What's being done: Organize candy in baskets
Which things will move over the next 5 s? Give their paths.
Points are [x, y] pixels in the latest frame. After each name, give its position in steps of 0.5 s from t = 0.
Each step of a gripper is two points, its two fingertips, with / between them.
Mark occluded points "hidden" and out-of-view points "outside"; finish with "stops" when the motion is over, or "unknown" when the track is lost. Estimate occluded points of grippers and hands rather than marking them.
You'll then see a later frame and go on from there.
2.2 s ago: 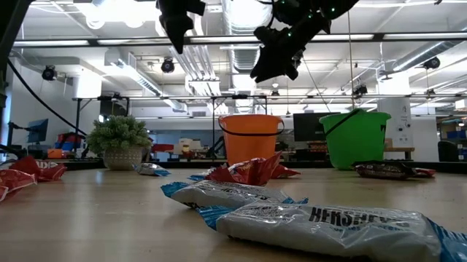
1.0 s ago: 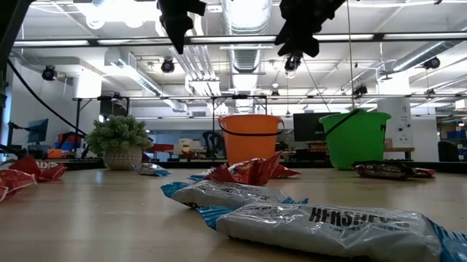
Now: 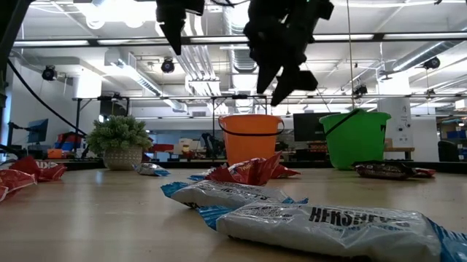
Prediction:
small red candy packet: [282, 172] [282, 171] [282, 171] [284, 170] [290, 145] [306, 74] [337, 41] [394, 10] hidden hidden hidden
robot's right gripper: [261, 94]/[272, 104] [262, 130]/[276, 137] [268, 157]/[282, 161] [274, 171]/[285, 173] [287, 162]/[287, 162] [306, 75]/[306, 76] [330, 44]/[330, 44] [392, 16]/[392, 16] outside outside outside

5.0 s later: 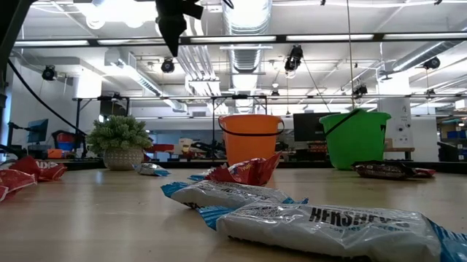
robot's left gripper: [174, 51]/[175, 55] [176, 54]/[177, 56] [181, 71]/[185, 71] [191, 69]/[196, 59] [193, 40]/[189, 22] [212, 9]/outside [226, 35]/[221, 11] [221, 94]/[223, 74] [242, 92]/[246, 65] [236, 158]/[244, 146] [240, 156]/[246, 139]

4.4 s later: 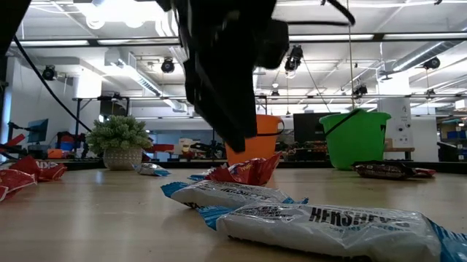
crumpled red candy packet: [245, 172] [245, 172] [245, 172] [245, 174] [246, 176] [247, 179] [242, 165] [236, 135] [234, 63] [239, 19] [227, 8]
white and blue Hershey's bar: [232, 196] [232, 196] [232, 196] [228, 197] [221, 199] [214, 201] stops
white and blue Hershey's bar: [336, 231] [336, 231] [336, 231] [333, 232] [330, 232] [326, 233] stops
robot's left gripper: [238, 149]/[246, 135] [235, 158]/[240, 143] [241, 156]/[247, 140] [237, 163]/[242, 150] [238, 171]/[244, 158] [239, 199]/[244, 187] [234, 190]/[234, 189] [236, 142]/[236, 142] [232, 63]/[232, 63] [237, 25]/[237, 25] [227, 12]/[227, 12]

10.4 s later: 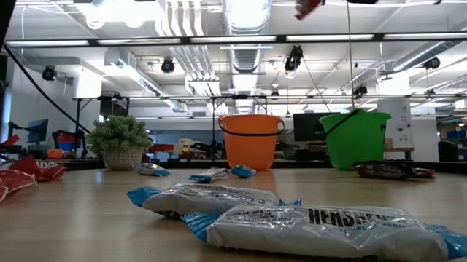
crumpled red candy packet: [309, 3] [366, 5] [396, 3] hidden hidden hidden hidden hidden hidden hidden hidden
robot's left gripper: outside outside outside [195, 7]/[194, 11] [196, 7]/[195, 10] [198, 8]/[197, 11] [195, 5]/[193, 10] outside outside outside outside
robot's right gripper: outside outside outside outside outside outside outside [400, 20]/[404, 29] [384, 33]/[384, 39] [382, 35]/[380, 40] [384, 35]/[378, 39]

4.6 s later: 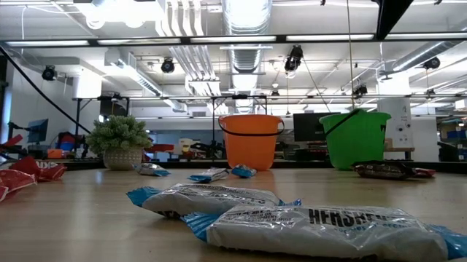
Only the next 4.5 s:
robot's left gripper: outside outside outside [79, 3]/outside [56, 36]/[81, 28] outside/[14, 59] outside/[20, 113] outside/[9, 138] outside outside
robot's right gripper: [382, 35]/[379, 39] [384, 35]/[378, 39] [383, 34]/[378, 39] [381, 34]/[379, 39] [385, 33]/[385, 39] [391, 29]/[389, 37] [395, 27]/[392, 36] stops

